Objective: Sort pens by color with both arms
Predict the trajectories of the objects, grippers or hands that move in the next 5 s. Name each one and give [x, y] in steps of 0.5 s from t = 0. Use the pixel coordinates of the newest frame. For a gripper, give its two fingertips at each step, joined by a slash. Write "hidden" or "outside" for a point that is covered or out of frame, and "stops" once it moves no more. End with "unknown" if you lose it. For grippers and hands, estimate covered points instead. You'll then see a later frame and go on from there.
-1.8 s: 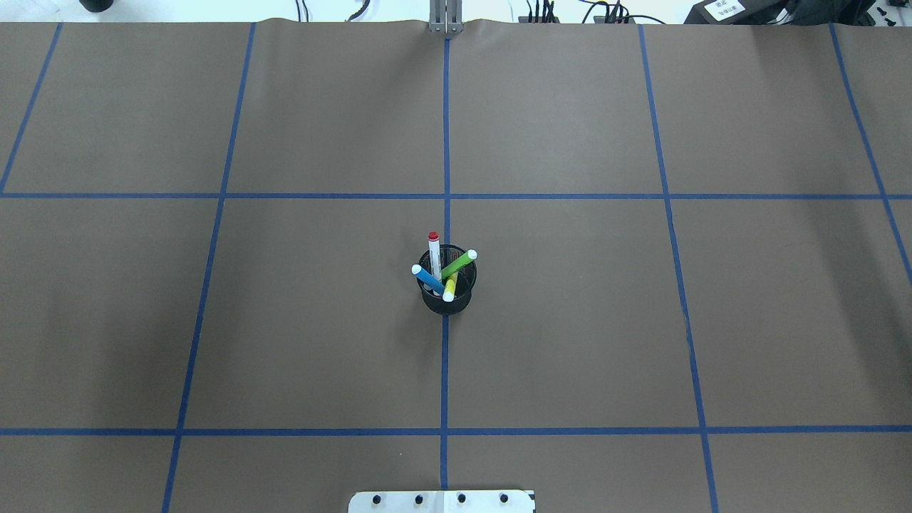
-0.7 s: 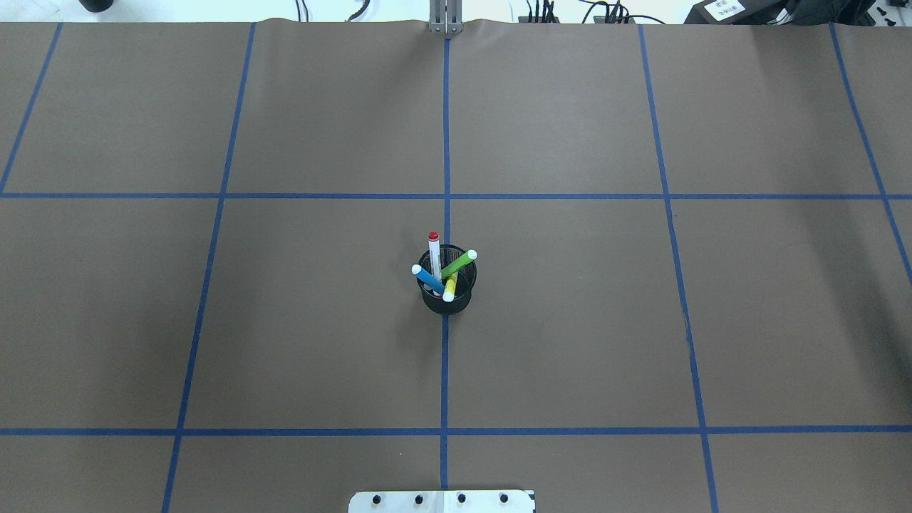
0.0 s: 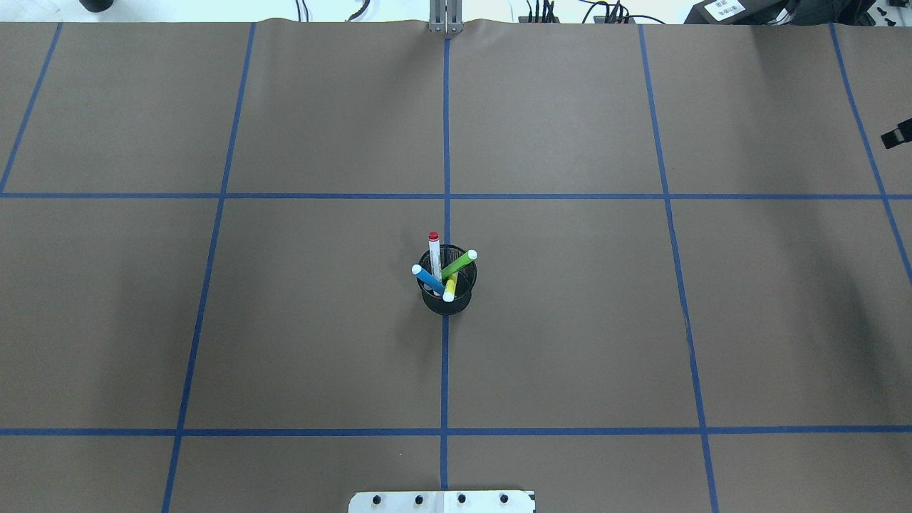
robot's right gripper: [886, 143]/outside [759, 131]/[804, 117] [633, 142]/[684, 139] [531, 191]/[594, 190] [456, 228]/[522, 228] [383, 225]/[443, 225] [374, 255]/[422, 253] [394, 265]/[429, 261] [403, 268]/[433, 264] [412, 270]/[429, 267] [415, 274]/[429, 271]

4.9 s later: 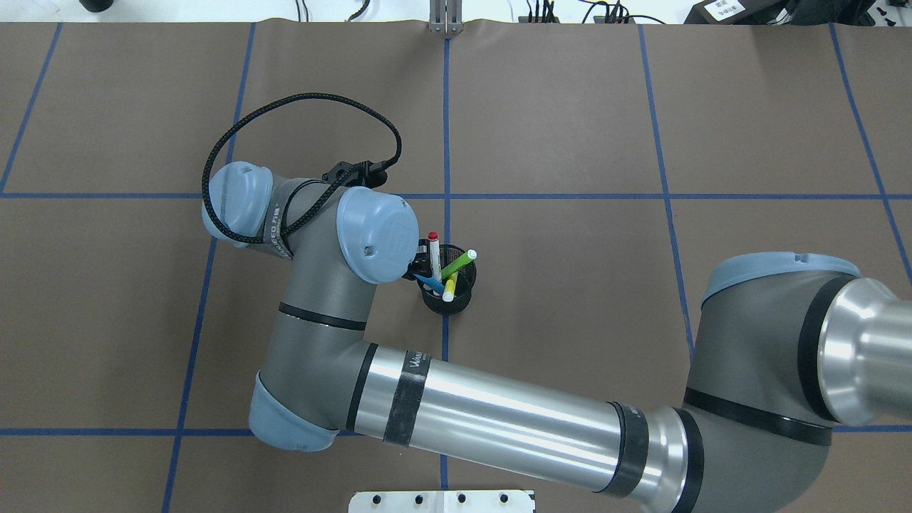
robot's left gripper: outside outside outside outside outside outside outside/[3, 110] outside/[6, 111] outside/[8, 110] outside/[11, 110] outside/[28, 105]
robot's right gripper: [415, 273]/[430, 271] [415, 273]/[425, 272] [416, 262]/[426, 260] [411, 206]/[424, 205] [462, 144]/[475, 142] [508, 109]/[520, 107] [535, 73]/[546, 72] [549, 84]/[560, 83] [537, 101]/[555, 99] [520, 104]/[556, 103] [512, 118]/[562, 122]

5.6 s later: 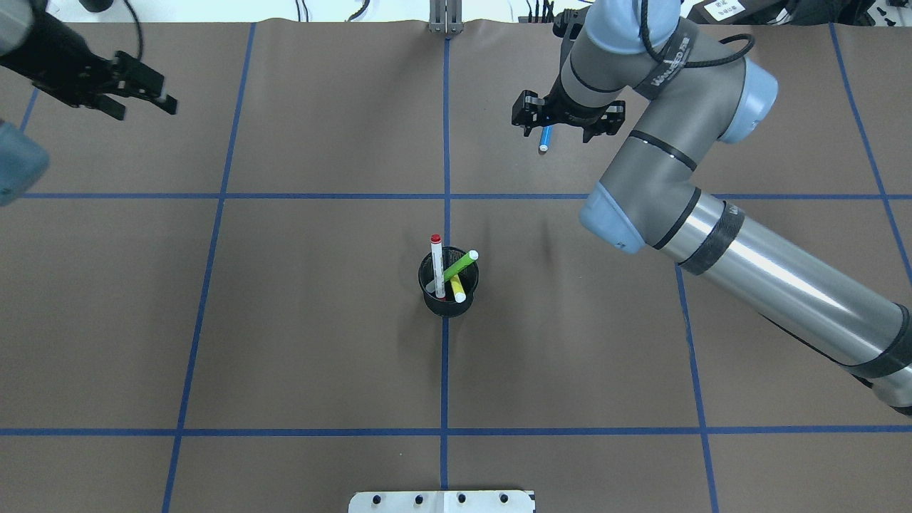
red and white marker: [437, 266] [437, 266] [437, 266] [437, 266] [437, 266] [437, 266] [437, 266] [437, 266] [433, 272] [427, 252] [428, 211]
green pen: [455, 269] [455, 269] [455, 269] [455, 269] [455, 269] [455, 269] [455, 269] [455, 269] [450, 277] [445, 283] [443, 285]
robot's left gripper: [121, 113]/[169, 109] [250, 130]/[307, 121] [347, 157]/[408, 147] [405, 177]/[465, 168] [422, 212]/[462, 208] [425, 232]/[454, 229] [426, 240]/[449, 238] [430, 247]/[446, 246] [429, 250]/[441, 249] [416, 237]/[429, 236] [411, 185]/[425, 184]
robot's right gripper: [527, 132]/[581, 137] [571, 144]/[627, 142] [600, 158]/[655, 151] stops

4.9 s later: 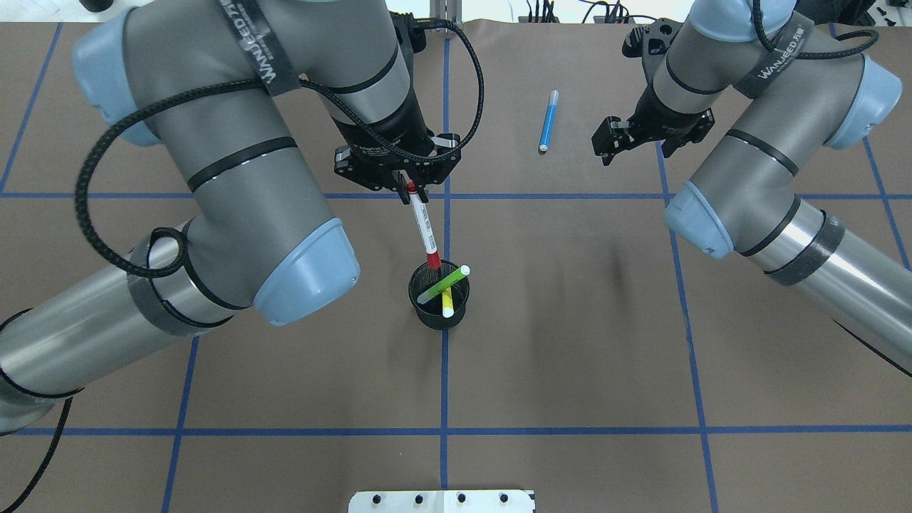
red and white marker: [423, 225] [441, 168] [464, 95] [486, 62] [496, 70] [501, 94] [505, 118] [512, 135] [519, 146] stops
robot's left gripper: [411, 198]/[425, 196] [420, 144]/[432, 142] [440, 76]/[451, 73] [462, 45]/[472, 41] [484, 60]/[493, 57] [494, 78]/[503, 75] [499, 81]/[510, 78] [490, 91]/[524, 81] [499, 90]/[536, 80] [483, 89]/[535, 79] [406, 121]/[461, 117]
robot's right gripper: [606, 160]/[661, 153] [607, 160]/[662, 153] [620, 164]/[674, 155] [648, 166]/[701, 156] [675, 171]/[728, 160] [680, 173]/[732, 162] [679, 172]/[731, 161] [678, 172]/[731, 161] [676, 170]/[729, 159] [673, 167]/[726, 157] [652, 156]/[707, 150]

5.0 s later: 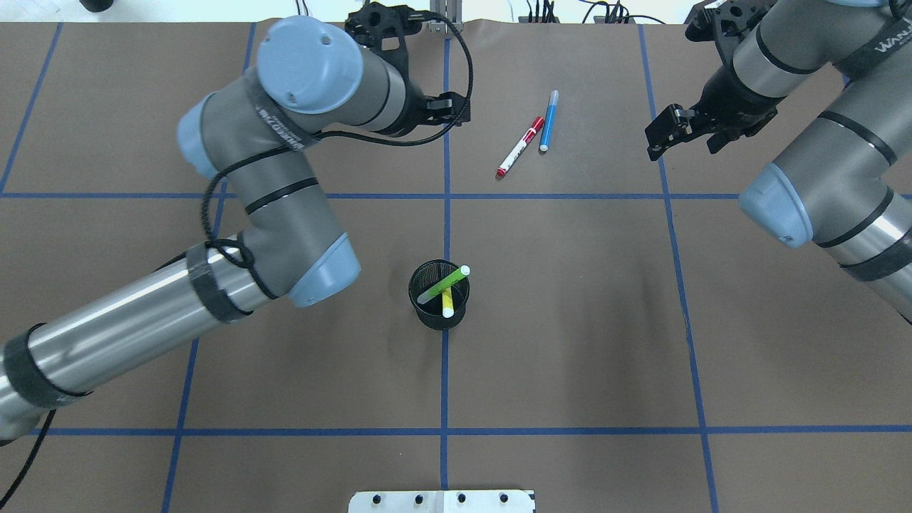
robot's left gripper: [401, 123]/[457, 120] [302, 178]/[362, 187] [276, 191]/[335, 205] [270, 194]/[327, 210] stops
robot's right gripper: [650, 156]/[705, 150] [581, 168]/[636, 170] [502, 203]/[557, 211] [459, 237]/[510, 246] [452, 253]/[491, 257] [449, 254]/[487, 257] [457, 259]/[486, 261] [457, 264]/[481, 265] [456, 266]/[478, 268] [454, 273]/[474, 274] [456, 276]/[470, 276]

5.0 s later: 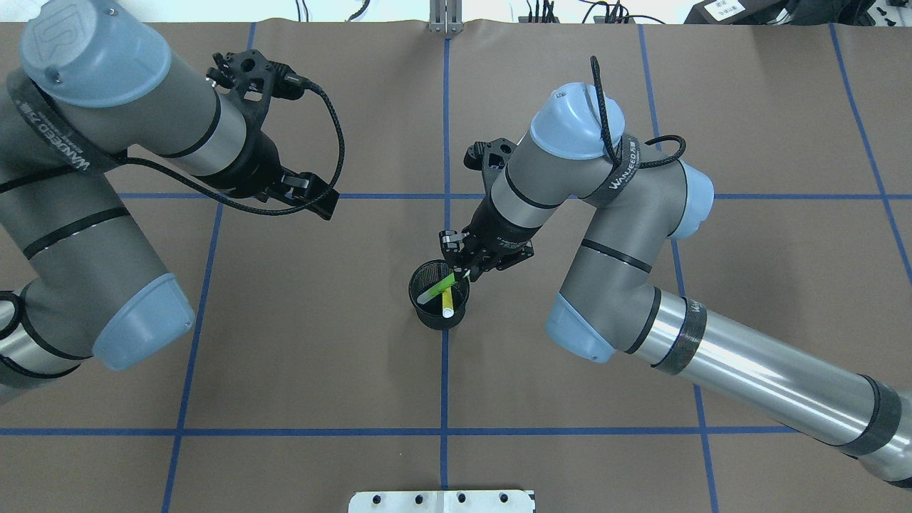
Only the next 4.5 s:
green pen: [443, 285] [443, 285] [443, 285] [434, 274] [437, 247] [459, 186] [480, 122] [494, 81] hidden hidden
robot's right gripper: [456, 276]/[470, 276] [455, 273]/[471, 274] [456, 273]/[467, 273] [448, 270]/[459, 271] [456, 235]/[468, 236] [479, 175]/[492, 177] [491, 115]/[503, 117] [490, 71]/[501, 73] [482, 69]/[491, 72] [471, 87]/[489, 94]

